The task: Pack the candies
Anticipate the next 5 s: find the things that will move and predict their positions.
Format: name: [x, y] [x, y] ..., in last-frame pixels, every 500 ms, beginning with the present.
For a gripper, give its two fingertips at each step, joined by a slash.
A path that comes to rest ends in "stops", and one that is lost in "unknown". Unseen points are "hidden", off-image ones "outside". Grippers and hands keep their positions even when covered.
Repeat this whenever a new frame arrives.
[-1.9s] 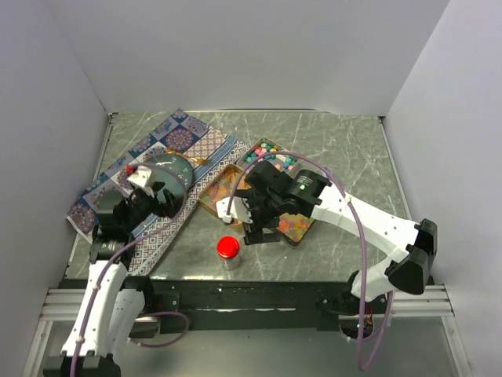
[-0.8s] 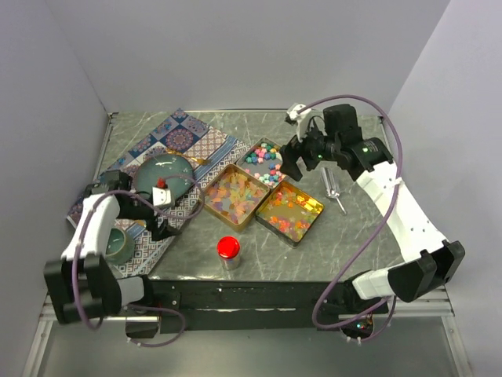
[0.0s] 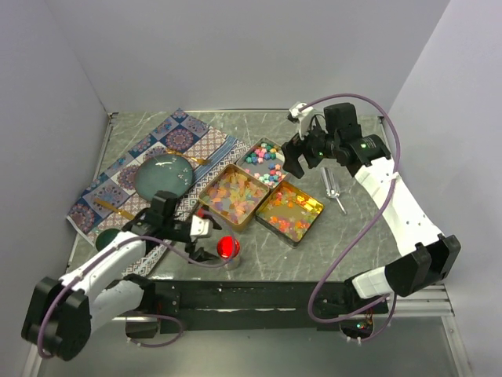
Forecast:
clear jar with red lid: [228, 253] [233, 249] [234, 248] [247, 245] [251, 249] [252, 250] [252, 252] [253, 252] [254, 252] [254, 250] [253, 247]
robot's left gripper: [221, 229]/[218, 257] [228, 232]/[225, 258] [234, 236]/[230, 258] [248, 235]/[244, 254] [252, 241]/[249, 266] [248, 240]/[253, 264] [252, 242]/[255, 264] [253, 244]/[255, 264] [254, 244]/[256, 263] [254, 242]/[256, 262] [254, 240]/[256, 259]
robot's right gripper: [284, 167]/[301, 148] [285, 167]/[303, 148] [286, 168]/[304, 148] [293, 174]/[310, 154] [297, 178]/[314, 159] [295, 177]/[311, 158] [274, 211]/[273, 183] [269, 239]/[253, 214] [271, 254]/[251, 233] [275, 258]/[255, 237] [287, 253]/[271, 229]

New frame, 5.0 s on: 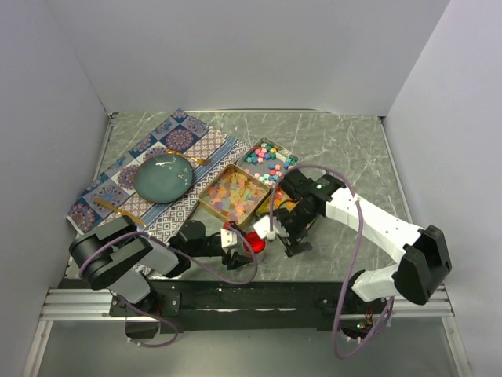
robot's right gripper: [288, 256]/[272, 232] [267, 246]/[251, 224] [269, 256]/[251, 234] [291, 265]/[274, 242] [268, 239]/[255, 215] [267, 251]/[247, 231] [265, 253]/[249, 236] [283, 261]/[269, 241] [274, 243]/[263, 220] [266, 247]/[248, 228] [266, 251]/[251, 237]

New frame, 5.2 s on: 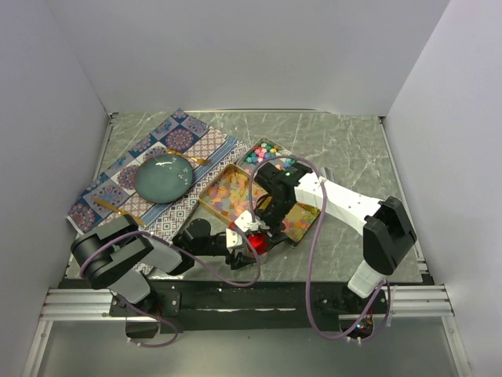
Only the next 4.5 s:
robot's right gripper: [265, 251]/[251, 237] [261, 253]/[255, 235] [256, 253]/[257, 235] [282, 267]/[281, 241] [270, 227]/[256, 202] [276, 241]/[253, 223] [269, 246]/[251, 232] [269, 248]/[254, 234] [263, 250]/[258, 232] [266, 254]/[264, 231]

